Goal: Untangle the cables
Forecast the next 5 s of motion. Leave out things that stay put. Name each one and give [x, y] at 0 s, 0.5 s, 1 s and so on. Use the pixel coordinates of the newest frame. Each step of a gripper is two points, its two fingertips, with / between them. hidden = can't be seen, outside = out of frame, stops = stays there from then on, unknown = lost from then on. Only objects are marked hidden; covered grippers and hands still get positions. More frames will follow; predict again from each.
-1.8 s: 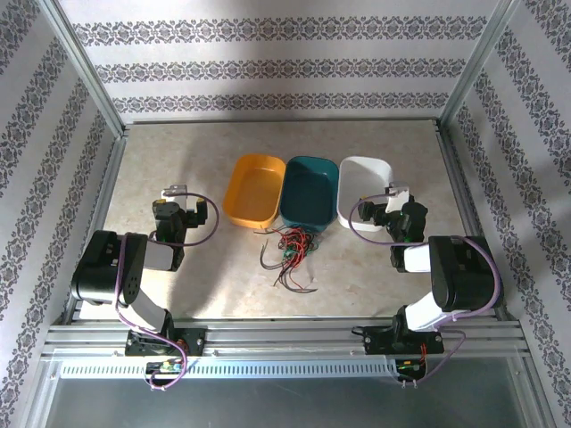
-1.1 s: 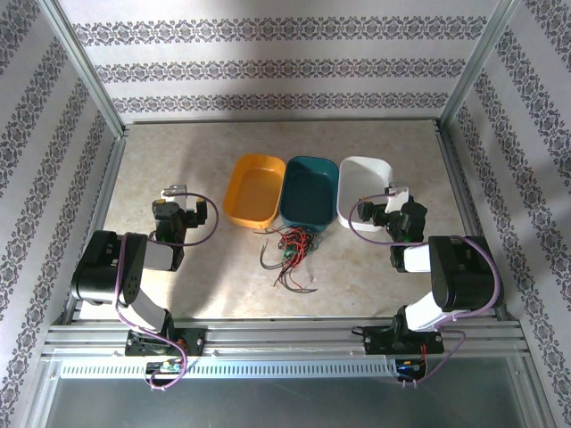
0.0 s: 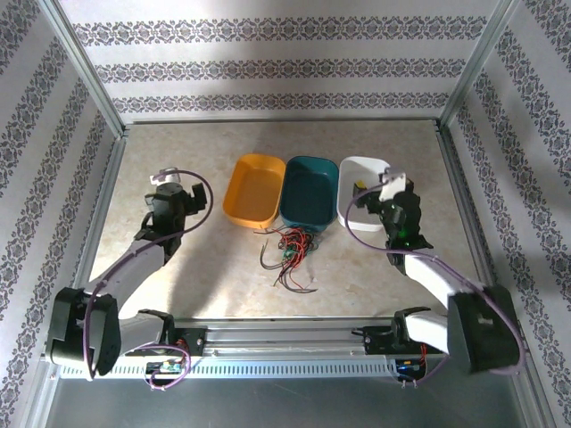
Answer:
red cable: [294, 243] [294, 243] [294, 243] [298, 235] [305, 224] [322, 208] [352, 185] [344, 189] [346, 183] [356, 163] [377, 131]
red cable: [294, 252] [294, 252] [294, 252] [298, 250] [304, 247] [317, 241] [339, 226] [344, 240] [334, 247] [314, 249] [302, 247]
tangle of black, green and red cables: [291, 254] [291, 254] [291, 254] [293, 253] [298, 251] [312, 244] [337, 228] [344, 241] [330, 250] [307, 254] [294, 252]
teal bin: [310, 193] [310, 193] [310, 193] [310, 193] [310, 193] [310, 187] [311, 182] stops
robot's left gripper: [162, 193]/[195, 186] [210, 213]/[240, 208] [225, 227]/[254, 224] [248, 225]/[275, 231] [269, 226]/[293, 238] [291, 235]/[297, 239] [290, 239]/[290, 239] [296, 225]/[313, 240] [324, 237]/[336, 254] [309, 251]/[312, 254] [296, 244]/[299, 246]
robot's right gripper: [361, 182]/[393, 180] [286, 237]/[304, 220] [281, 238]/[283, 236] [296, 214]/[296, 214] [308, 197]/[308, 197] [323, 172]/[323, 172] [374, 129]/[375, 129] [346, 136]/[346, 136] [341, 130]/[341, 130] [403, 97]/[403, 97] [427, 49]/[427, 49]

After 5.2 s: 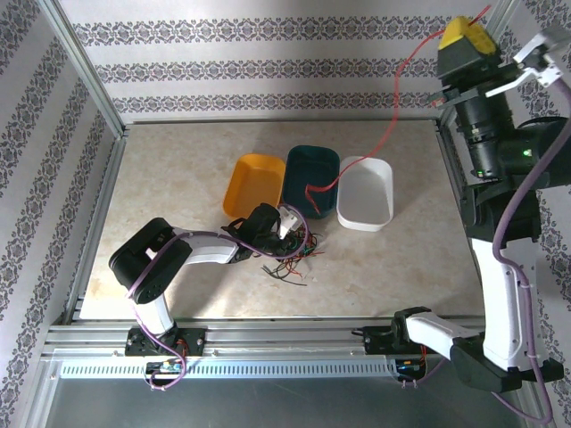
red cable: [386, 118] [381, 140] [370, 170] [361, 189] stops
red cable: [302, 245] [302, 240] [302, 236] [302, 234] [302, 234] [302, 234] [302, 234] [302, 234] [305, 233] [313, 229] [328, 225]
tangle of black, green and red cables: [293, 251] [294, 246] [294, 242] [295, 240] [295, 240] [295, 240] [295, 240] [295, 241] [296, 241] [298, 243] [302, 243]
robot's left gripper: [295, 243]/[298, 246] [295, 242]/[299, 245] [297, 232]/[300, 235] [297, 230]/[301, 232] [297, 230]/[301, 232] [297, 230]/[301, 232] [298, 231]/[302, 233] [299, 230]/[303, 232] [298, 231]/[302, 233] [290, 226]/[301, 233] [288, 229]/[298, 235]
robot's right gripper: [455, 23]/[455, 23] [429, 28]/[429, 28] [393, 125]/[394, 125] [380, 162]/[381, 163] [369, 186]/[369, 186] [360, 176]/[376, 184] [319, 205]/[334, 206] [314, 235]/[329, 235] [315, 240]/[315, 240] [352, 213]/[353, 213] [387, 206]/[387, 206]

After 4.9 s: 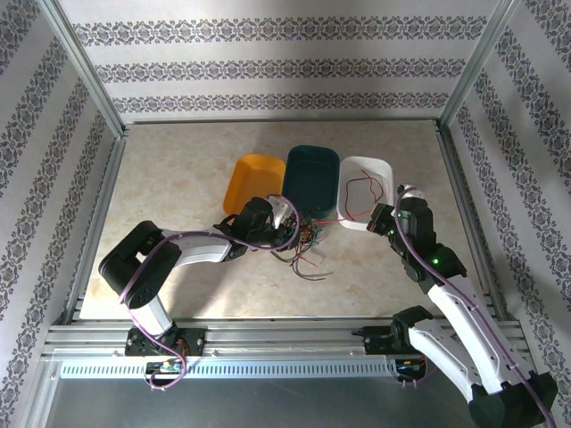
red cable: [325, 225] [344, 226] [357, 228] [354, 228] [355, 225] [359, 205] [365, 181] [390, 154] [409, 129] [409, 103] [419, 91]
tangle of black, green and red cables: [299, 243] [313, 240] [335, 247] [334, 248] [326, 252] [314, 251] [308, 246] stops
robot's left gripper: [288, 230]/[298, 235] [287, 230]/[297, 235] [290, 235]/[299, 240] [333, 226]/[347, 241] [327, 243]/[327, 244] [301, 243]/[301, 243] [301, 237]/[301, 237] [297, 233]/[302, 237] [286, 240]/[298, 248] stops
robot's right gripper: [378, 207]/[378, 207] [430, 205]/[430, 205] [429, 191]/[429, 191] [409, 189]/[409, 189] [431, 173]/[431, 173] [461, 134]/[461, 134] [459, 84]/[459, 84] [478, 38]/[478, 38] outside outside outside

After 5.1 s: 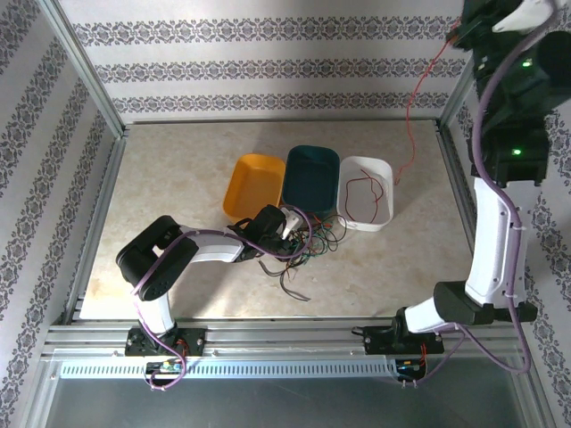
red cable: [422, 92] [420, 106] [414, 103] [407, 96] [394, 117] [378, 157] [362, 183] [354, 189] [353, 195] stops
robot's right gripper: outside [454, 31]/[455, 31] outside outside outside [405, 116]/[405, 116] [426, 127]/[426, 127] [393, 151]/[394, 151] [375, 187]/[375, 187] [367, 198]/[372, 200] [361, 162]/[378, 171]

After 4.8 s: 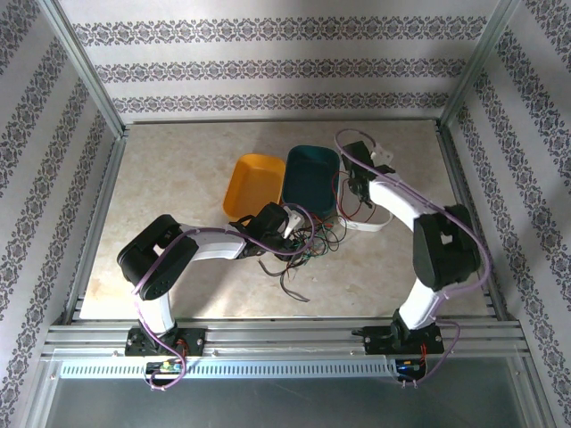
red cable: [350, 193] [350, 192] [353, 192] [356, 192] [366, 195] [372, 196] stops
robot's right gripper: [364, 177]/[379, 184] [331, 172]/[349, 176] [323, 191]/[336, 192] [335, 189]/[335, 189] [361, 183]/[361, 183] [351, 184]/[363, 189] [324, 217]/[335, 216] [322, 230]/[330, 230] [318, 231]/[326, 229] [315, 226]/[326, 223] [324, 217]/[324, 217]

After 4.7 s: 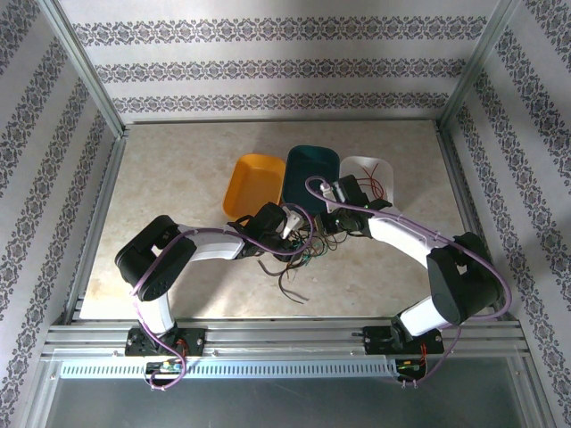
tangle of black, green and red cables: [304, 248] [297, 251] [290, 255] [284, 258] [285, 257] [285, 256] [294, 243] [293, 241] stops
robot's left gripper: [287, 241]/[300, 251] [288, 244]/[295, 249] [280, 257]/[281, 258] [277, 260]/[278, 260] [278, 260]/[278, 261] [277, 258]/[279, 261] [278, 253]/[280, 255] [277, 247]/[278, 248] [276, 239]/[285, 246] [280, 234]/[291, 242] [284, 232]/[284, 232]
robot's right gripper: [319, 224]/[323, 223] [332, 209]/[332, 209] [315, 230]/[325, 227] [306, 243]/[315, 239] [308, 245]/[318, 241] [313, 237]/[313, 237] [341, 209]/[341, 209] [345, 206]/[345, 206] [326, 244]/[326, 244] [326, 238]/[327, 238] [336, 229]/[336, 229]

